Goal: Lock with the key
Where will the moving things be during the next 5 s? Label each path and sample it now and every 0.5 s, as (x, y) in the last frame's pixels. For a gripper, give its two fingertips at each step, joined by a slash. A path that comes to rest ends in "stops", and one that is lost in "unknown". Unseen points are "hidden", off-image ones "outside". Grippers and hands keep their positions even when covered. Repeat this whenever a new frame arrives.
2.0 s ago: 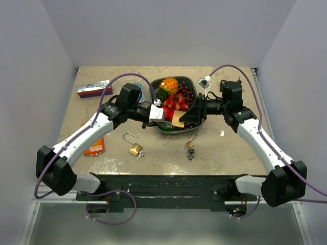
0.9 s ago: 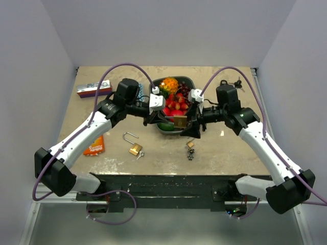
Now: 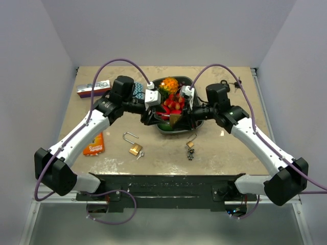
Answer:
robot's left gripper: (166, 112)/(166, 121) (160, 117)/(160, 124) (161, 122)/(161, 123) (162, 125)/(162, 126) (164, 125)/(164, 126) (167, 123)/(167, 124) (166, 128)/(166, 128) (166, 129)/(166, 130) (168, 127)/(168, 128) stops

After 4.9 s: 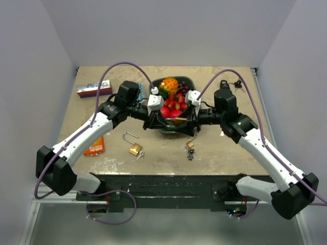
large brass padlock: (176, 123) (173, 125) (172, 127) (170, 126) (168, 122) (169, 117) (167, 118) (172, 119) (181, 119) (187, 121) (190, 123)
single silver key: hidden (186, 127) (184, 130) (197, 122) (216, 113) (241, 109) (243, 107) (244, 106) (245, 106) hidden (245, 106)
robot's left gripper: (169, 126)/(169, 127) (165, 127)/(165, 127) (163, 130)/(163, 130) (160, 127)/(160, 128) (160, 123)/(160, 124) (160, 120)/(160, 121) (158, 122)/(158, 123) (159, 122)/(159, 123) (175, 123)/(175, 124) (180, 128)/(180, 128) (182, 130)/(182, 130)
robot's right gripper: (174, 129)/(176, 118) (180, 137)/(182, 123) (183, 132)/(184, 129) (191, 125)/(191, 125) (223, 110)/(223, 110) (243, 109)/(243, 109) (243, 106)/(243, 106) (238, 105)/(248, 105) (220, 101)/(233, 86) (196, 132)/(199, 111) (190, 133)/(191, 116)

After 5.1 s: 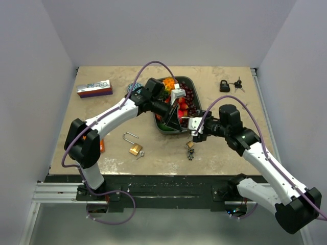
large brass padlock: (191, 124) (192, 122) (222, 110) (227, 108) (229, 103) stops
long-shackle brass padlock: (133, 144) (133, 144) (133, 144) (133, 144) (133, 144) (133, 144) (133, 144) (133, 144) (133, 145) (133, 146) (151, 140)
silver keys on a ring: (141, 155) (141, 155) (141, 155) (141, 155) (141, 155) (141, 155) (141, 155) (141, 155) (141, 155) (141, 156) (159, 146)
robot's left gripper: (182, 130)/(182, 130) (179, 118)/(182, 123) (163, 91)/(170, 100) (158, 96)/(166, 104) (155, 96)/(164, 104) (148, 96)/(158, 103) (129, 101)/(135, 114) (132, 136)/(127, 152) (138, 142)/(131, 156) (139, 146)/(134, 155) (151, 134)/(149, 145)
robot's right gripper: (190, 131)/(192, 115) (192, 129)/(196, 115) (217, 116)/(228, 114) (223, 110)/(234, 110) (223, 104)/(234, 105) (222, 104)/(236, 104) (225, 90)/(241, 88) (222, 82)/(238, 75) (214, 94)/(227, 86) (214, 92)/(227, 85) (199, 106)/(207, 100)

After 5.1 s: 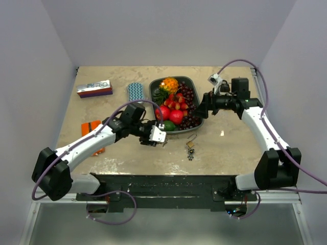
long-shackle brass padlock: (156, 138) hidden hidden hidden (178, 123) (180, 119) (178, 123) (178, 124) (178, 124) (177, 122) (176, 120)
silver keys on a ring: (165, 142) hidden hidden hidden (192, 131) hidden (194, 132) (193, 132) (193, 133) (192, 133) hidden
robot's left gripper: (161, 131)/(158, 142) (176, 125)/(174, 137) (179, 124)/(178, 136) (179, 123)/(179, 135) (160, 104)/(165, 123) (163, 114)/(165, 131) (165, 123)/(165, 126) (166, 127)/(166, 128) (168, 128)/(168, 129) (170, 125)/(170, 126) (169, 123)/(169, 124)
robot's right gripper: (191, 114)/(199, 108) (178, 125)/(183, 123) (175, 129)/(178, 128) (176, 130)/(177, 130) (181, 125)/(182, 125) (185, 123)/(185, 121) (182, 124)/(182, 121) (182, 124)/(182, 121) (181, 125)/(181, 122) (179, 124)/(179, 121) (177, 123)/(177, 120)

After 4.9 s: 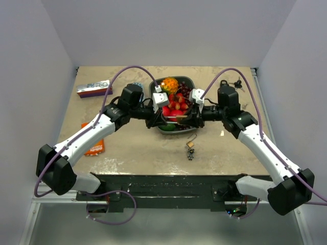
long-shackle brass padlock: (176, 120) (177, 122) (172, 128) (170, 130) (170, 129) (170, 127) (168, 124) (168, 123) (169, 122) (174, 123) (185, 125)
silver keys on a ring: hidden (191, 133) (187, 133) (184, 134) (183, 134) (185, 136) (195, 133) (232, 129) (246, 127) (248, 124) (248, 121)
robot's left gripper: (169, 123)/(170, 124) (167, 125)/(167, 126) (161, 128)/(161, 129) (158, 129)/(157, 130) (159, 127)/(159, 129) (159, 125)/(159, 127) (157, 123)/(157, 124) (157, 121)/(157, 122) (159, 120)/(159, 121) (160, 121)/(160, 122) (178, 122)/(178, 123)
robot's right gripper: (177, 123)/(177, 120) (177, 124)/(177, 120) (185, 135)/(183, 117) (188, 137)/(188, 126) (182, 133)/(183, 128) (182, 131)/(182, 131) (195, 131)/(195, 131) (235, 123)/(235, 123) (246, 122)/(246, 122) (246, 121)/(250, 118) (239, 113)/(251, 101)

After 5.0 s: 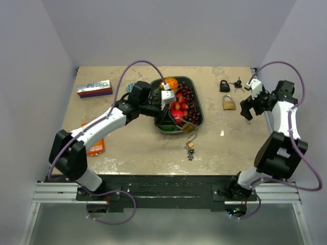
long-shackle brass padlock: (184, 126) (195, 118) (198, 118) (200, 118) (211, 119) (227, 121) (234, 122) (235, 122) (235, 122) (235, 122) hidden
robot's left gripper: (176, 123)/(176, 124) (188, 116)/(188, 116) (192, 117)/(192, 118) (193, 116)/(193, 117) (187, 107)/(191, 114) (176, 96)/(181, 110) (173, 100)/(179, 113) (171, 99)/(177, 112) (170, 100)/(176, 112) (156, 89)/(166, 101) (156, 97)/(163, 110)
robot's right gripper: (241, 114)/(253, 102) (212, 125)/(221, 108) (200, 130)/(207, 112) (198, 124)/(202, 114) (202, 127)/(207, 117) (226, 128)/(233, 123) (229, 127)/(238, 126) (229, 125)/(238, 125) (229, 125)/(241, 125) (227, 115)/(241, 111) (200, 142)/(201, 129)

